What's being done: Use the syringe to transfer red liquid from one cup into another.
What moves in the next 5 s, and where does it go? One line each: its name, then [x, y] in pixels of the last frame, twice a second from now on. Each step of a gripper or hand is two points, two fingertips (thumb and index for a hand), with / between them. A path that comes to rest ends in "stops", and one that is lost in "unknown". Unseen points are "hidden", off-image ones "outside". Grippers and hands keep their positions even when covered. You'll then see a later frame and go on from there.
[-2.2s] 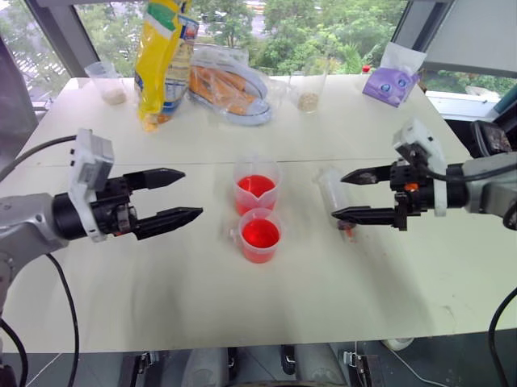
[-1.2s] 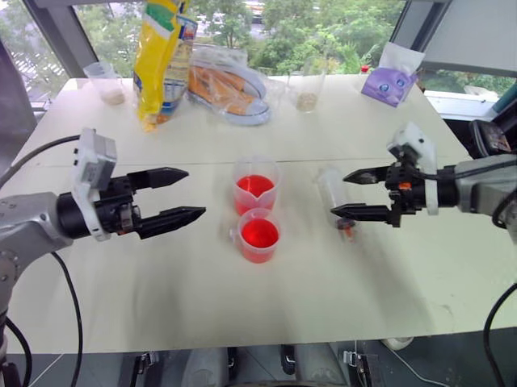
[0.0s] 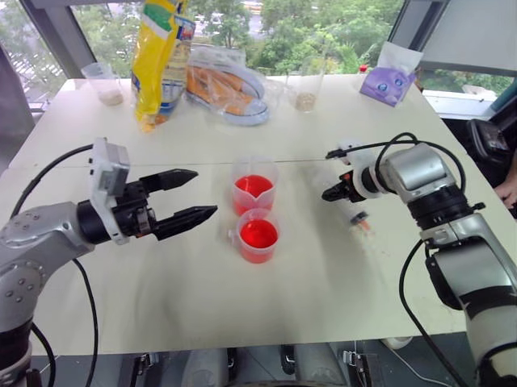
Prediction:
large clear plastic syringe: [343, 197] [315, 134] [278, 85] [266, 130] [260, 151] [255, 164] [254, 166] [252, 165] [249, 162] stops
left gripper: [199, 173]/[218, 207] [193, 160]/[211, 194] [193, 147]/[210, 181] [202, 138]/[220, 173] [222, 125]/[240, 157] [237, 122]/[251, 146] [245, 134]/[249, 140] [244, 135]/[247, 138] [241, 129]/[244, 132] [240, 124]/[243, 127] [241, 121]/[244, 124]
right gripper: [327, 190]/[322, 198] [307, 124]/[295, 131] [279, 72]/[258, 82] [268, 118]/[249, 129] [263, 140]/[244, 154] [259, 155]/[241, 171] [257, 157]/[239, 174] [255, 156]/[237, 174] [253, 153]/[235, 170] stops
human hand: [495, 193]/[505, 206] [501, 196]/[510, 210] [500, 196]/[511, 213] [498, 194]/[510, 212] outside outside outside [509, 190]/[514, 202] outside outside outside

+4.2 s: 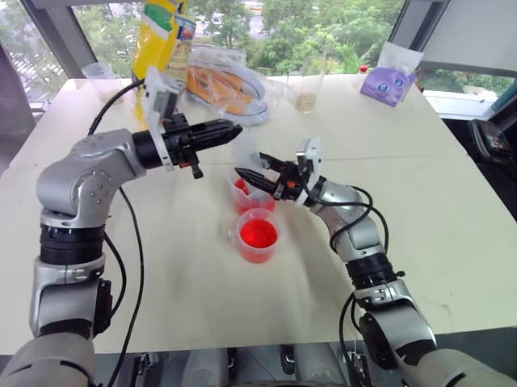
large clear plastic syringe: [248, 160] [249, 159] [249, 158] [250, 156] [246, 158] [249, 134] [252, 125] [255, 150] [255, 156] [255, 158] [252, 162]
left gripper: [240, 126]/[243, 129] [241, 123]/[243, 126] [241, 119]/[244, 123] [242, 117]/[244, 120] [229, 101]/[249, 131] [222, 101]/[242, 131] [217, 104]/[235, 133] [215, 99]/[230, 128] [231, 101]/[242, 123] [244, 104]/[250, 114] [244, 112]/[248, 117]
right gripper: [252, 151]/[234, 168] [253, 152]/[235, 169] [254, 152]/[236, 169] [254, 153]/[237, 169] [251, 153]/[233, 170] [254, 128]/[235, 147] [256, 118]/[234, 136] [260, 147]/[238, 166] [259, 156]/[238, 176] stops

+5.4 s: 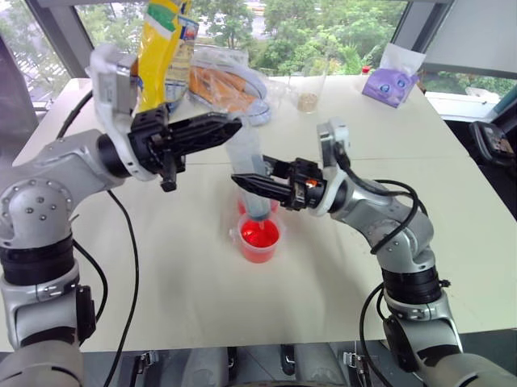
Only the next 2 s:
large clear plastic syringe: [249, 165] [256, 154] [263, 142] [317, 167] [345, 193]
left gripper: [239, 120]/[242, 125] [216, 119]/[225, 133] [193, 117]/[208, 140] [196, 155]/[213, 182] [202, 175]/[221, 206]
right gripper: [251, 155]/[230, 176] [259, 142]/[237, 162] [267, 130]/[244, 148] [310, 155]/[299, 163] [331, 180]/[325, 184]

